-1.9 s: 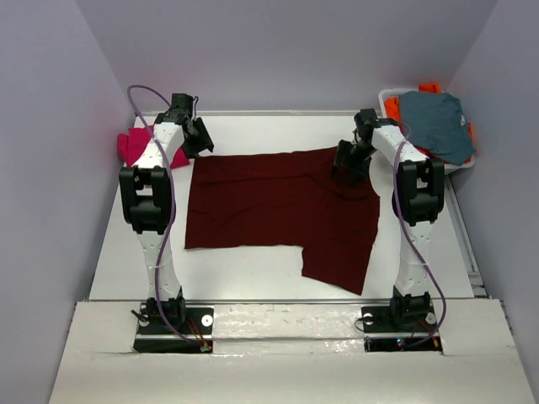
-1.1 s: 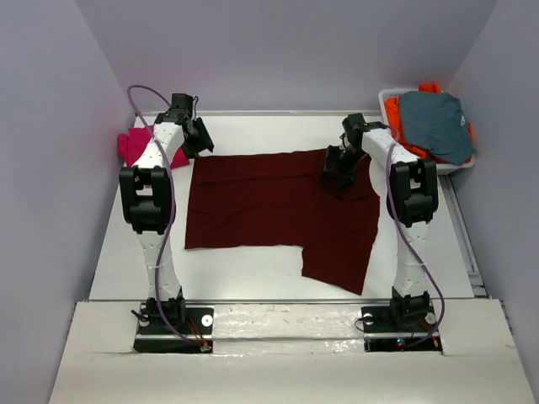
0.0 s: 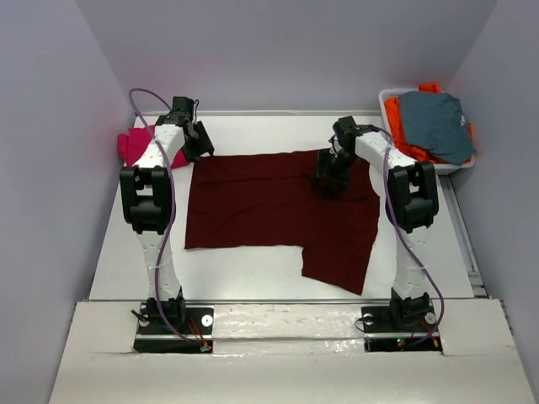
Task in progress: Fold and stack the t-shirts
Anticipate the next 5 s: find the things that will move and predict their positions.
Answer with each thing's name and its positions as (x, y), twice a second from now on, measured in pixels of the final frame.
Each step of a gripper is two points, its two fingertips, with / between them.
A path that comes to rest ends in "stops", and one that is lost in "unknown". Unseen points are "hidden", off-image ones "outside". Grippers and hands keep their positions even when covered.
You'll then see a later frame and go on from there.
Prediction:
robot's left gripper: (201, 160)/(212, 155) (201, 165)/(212, 160) (196, 184)/(208, 178) (195, 209)/(207, 204) (194, 231)/(206, 225) (192, 234)/(204, 228) (196, 228)/(208, 222) (197, 227)/(209, 220) (196, 227)/(208, 221) (185, 240)/(196, 232) (183, 252)/(194, 243)
robot's right gripper: (311, 189)/(326, 195) (313, 193)/(328, 198) (325, 217)/(341, 223) (333, 239)/(350, 247) (343, 271)/(360, 281) (346, 289)/(363, 300) (347, 287)/(362, 299) (345, 275)/(359, 286) (347, 278)/(358, 288) stops

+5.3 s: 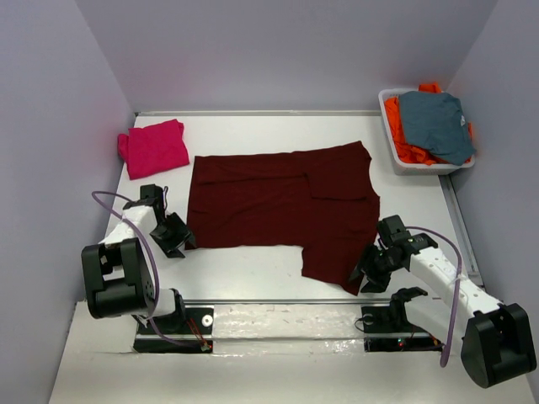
maroon t-shirt: (291, 207) (291, 207) (291, 207) (291, 207) (291, 206) (291, 206) (290, 203) (290, 199) (291, 194) (289, 189) (287, 184)
robot's left gripper: (184, 255)/(194, 245) (185, 247)/(194, 238) (188, 244)/(193, 240) (191, 241)/(193, 240) (192, 240)/(192, 240) (192, 240)/(192, 240) (191, 239)/(191, 239) (188, 221)/(188, 221) (190, 203)/(190, 203) (198, 193)/(198, 193) (199, 185)/(199, 185)
robot's right gripper: (347, 281)/(359, 291) (347, 282)/(360, 292) (346, 285)/(358, 295) (344, 286)/(357, 295) (348, 281)/(352, 283) (350, 280)/(350, 280) (351, 258)/(351, 258) (352, 243)/(352, 243) (350, 226)/(350, 226) (346, 199)/(346, 199) (352, 177)/(352, 177)

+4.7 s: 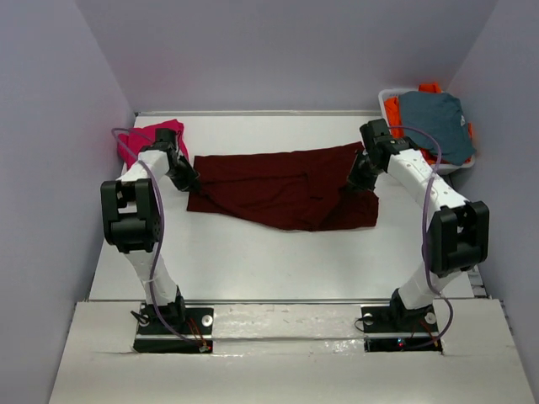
maroon t-shirt: (288, 187) (286, 182) (286, 179) (286, 179) (285, 178) stops
robot's left gripper: (200, 189)/(200, 189) (198, 184)/(198, 184) (197, 185)/(197, 185) (195, 183)/(195, 183) (192, 178)/(192, 178) (190, 170)/(190, 170) (193, 172)/(193, 172) (193, 167)/(193, 167) (193, 169)/(193, 169) (189, 171)/(199, 164) (186, 163)/(196, 157)
robot's right gripper: (348, 191)/(348, 191) (352, 169)/(352, 169) (359, 160)/(359, 160) (361, 161)/(361, 161) (363, 161)/(363, 161) (361, 155)/(361, 155) (358, 150)/(358, 150) (357, 151)/(357, 151) (355, 156)/(355, 156) (345, 150)/(363, 160) (344, 161)/(344, 161)

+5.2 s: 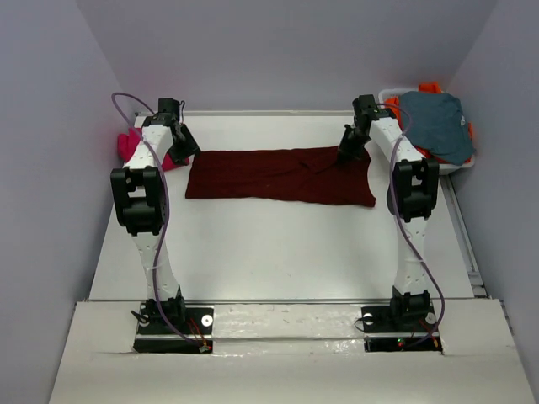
robot's right gripper: (337, 162)/(337, 162) (336, 166)/(336, 166) (339, 161)/(339, 161) (337, 161)/(337, 161) (329, 143)/(330, 143) (330, 145)/(330, 145) (336, 158)/(336, 158) (334, 164)/(334, 164) (326, 158)/(326, 158) (320, 156)/(320, 156) (310, 145)/(312, 146)

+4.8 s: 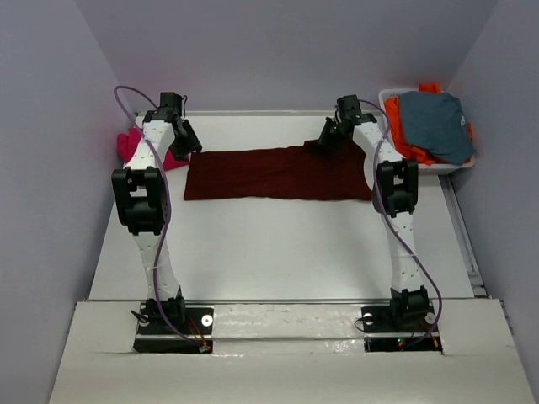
robot's left gripper: (189, 159)/(199, 154) (190, 165)/(200, 160) (206, 189)/(216, 184) (210, 187)/(221, 183) (211, 187)/(222, 182) (212, 187)/(222, 183) (211, 187)/(222, 183) (212, 187)/(222, 183) (210, 189)/(220, 185) (207, 195)/(217, 191) (204, 199)/(214, 195)
robot's right gripper: (313, 150)/(313, 151) (311, 152)/(315, 155) (328, 168)/(336, 173) (333, 191)/(351, 199) (356, 188)/(376, 198) (358, 198)/(378, 208) (354, 193)/(373, 203) (354, 191)/(370, 201) (363, 191)/(364, 192) (367, 190)/(368, 190) (370, 189)/(371, 189)

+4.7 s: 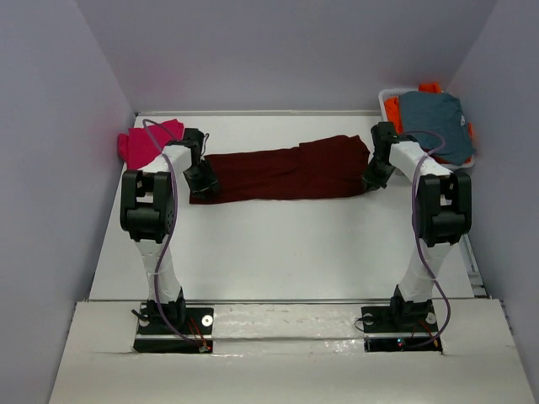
maroon t-shirt: (286, 173) (286, 173) (286, 174) (286, 174) (286, 174) (286, 174) (285, 174) (276, 176) (273, 181) (270, 186) (269, 186)
robot's left gripper: (206, 199)/(216, 195) (202, 199)/(212, 195) (200, 201)/(210, 196) (196, 192)/(206, 187) (203, 166)/(213, 161) (214, 175)/(224, 172) (211, 175)/(221, 173) (206, 185)/(215, 182) (212, 205)/(217, 204) (227, 233)/(231, 232) (231, 200)/(239, 200)
robot's right gripper: (369, 190)/(369, 190) (371, 188)/(372, 189) (373, 188)/(374, 189) (367, 188)/(384, 196) (358, 184)/(371, 192) (353, 194)/(356, 196) (355, 196)/(358, 197) (354, 189)/(356, 190) (346, 168)/(349, 169) (343, 163)/(346, 165) (338, 162)/(351, 170)

